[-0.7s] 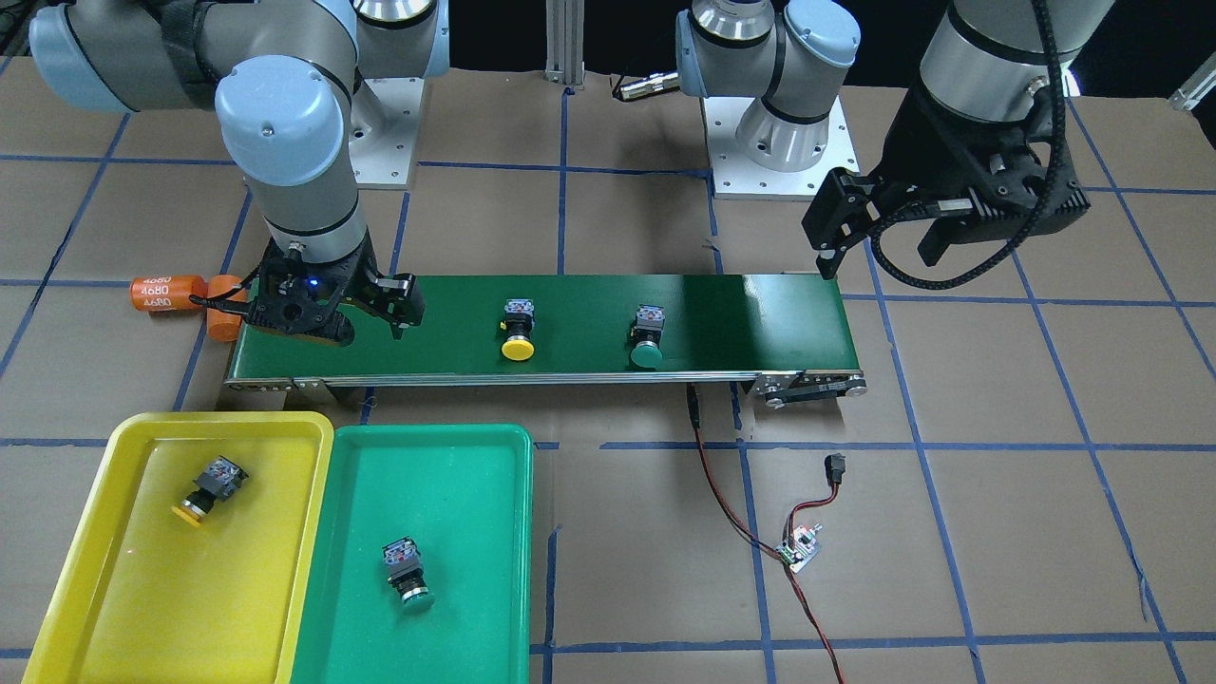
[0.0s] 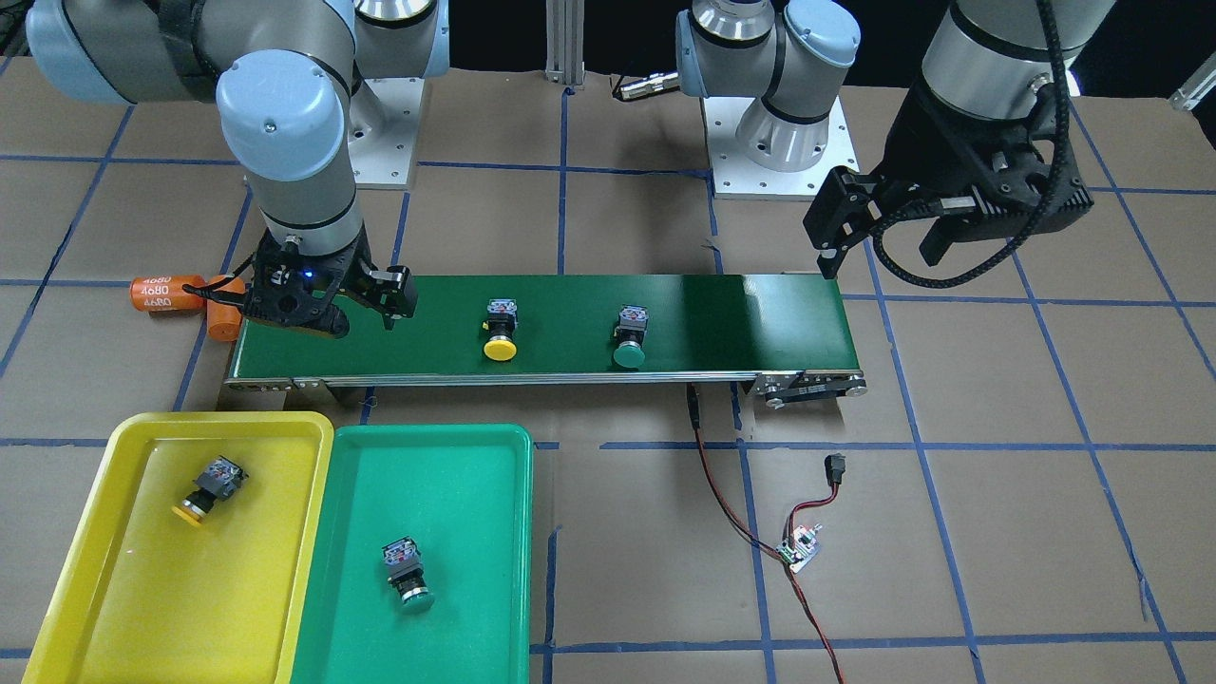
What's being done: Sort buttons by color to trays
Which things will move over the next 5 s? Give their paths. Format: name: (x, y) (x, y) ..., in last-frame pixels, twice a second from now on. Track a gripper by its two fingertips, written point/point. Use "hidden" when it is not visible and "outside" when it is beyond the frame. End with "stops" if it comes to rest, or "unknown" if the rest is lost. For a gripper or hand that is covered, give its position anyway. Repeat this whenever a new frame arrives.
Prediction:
yellow push button: (500, 329) (488, 330) (476, 331) (462, 331) (448, 332) (399, 360) (329, 405) (259, 450) (234, 479) (239, 499) (241, 511)
green push button: (631, 336) (619, 336) (607, 336) (594, 336) (581, 336) (567, 336) (554, 336) (541, 336) (527, 337) (514, 338) (499, 339)
robot's right gripper: (387, 321)/(309, 305) (412, 312)/(336, 299) (466, 320)/(394, 314) (495, 324)/(427, 320) (479, 328)/(419, 324) (440, 331)/(414, 328) (400, 347)/(372, 342) (283, 431)/(251, 426) (245, 471)/(198, 463) (304, 378)/(217, 361) (398, 321)/(319, 301)

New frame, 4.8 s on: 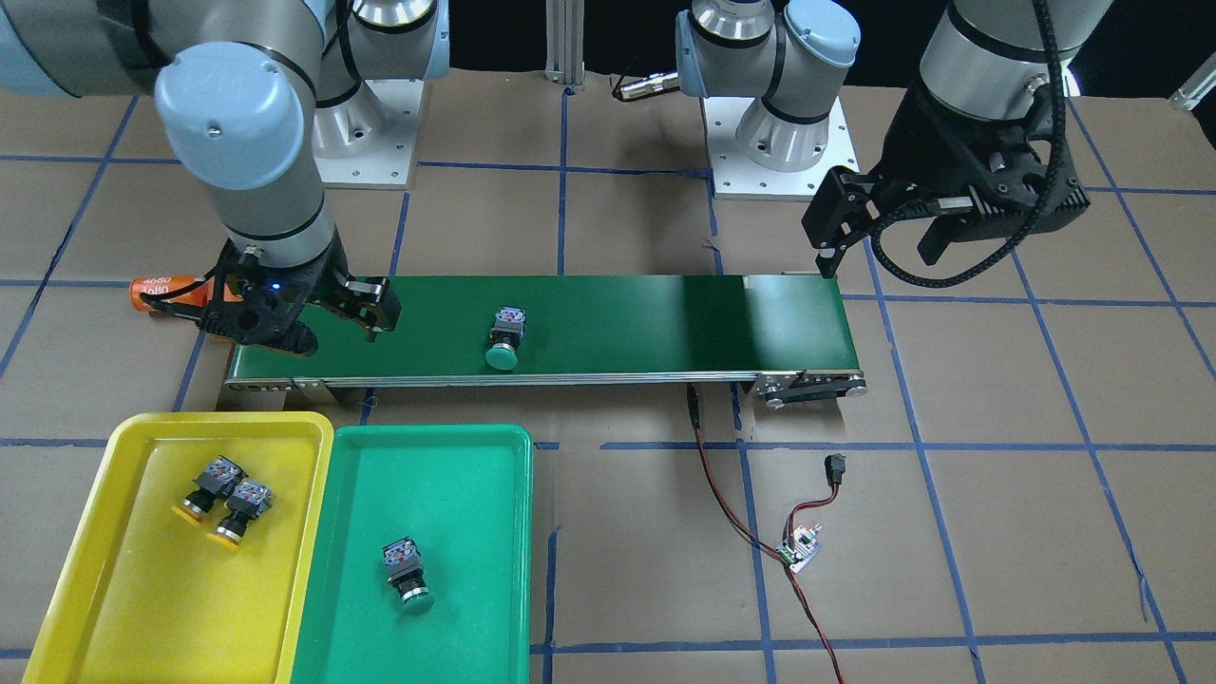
green push button: (505, 338) (491, 339) (476, 340) (464, 340) (452, 340) (436, 342) (413, 411) (387, 499) (384, 509) stops
robot's right gripper: (367, 333)/(285, 314) (439, 312)/(363, 297) (476, 313)/(407, 303) (486, 322)/(419, 313) (478, 330)/(428, 322) (450, 335)/(422, 330) (417, 389)/(387, 383) (414, 469)/(359, 456) (404, 398)/(327, 378) (379, 274)/(294, 258) (374, 244)/(286, 231)

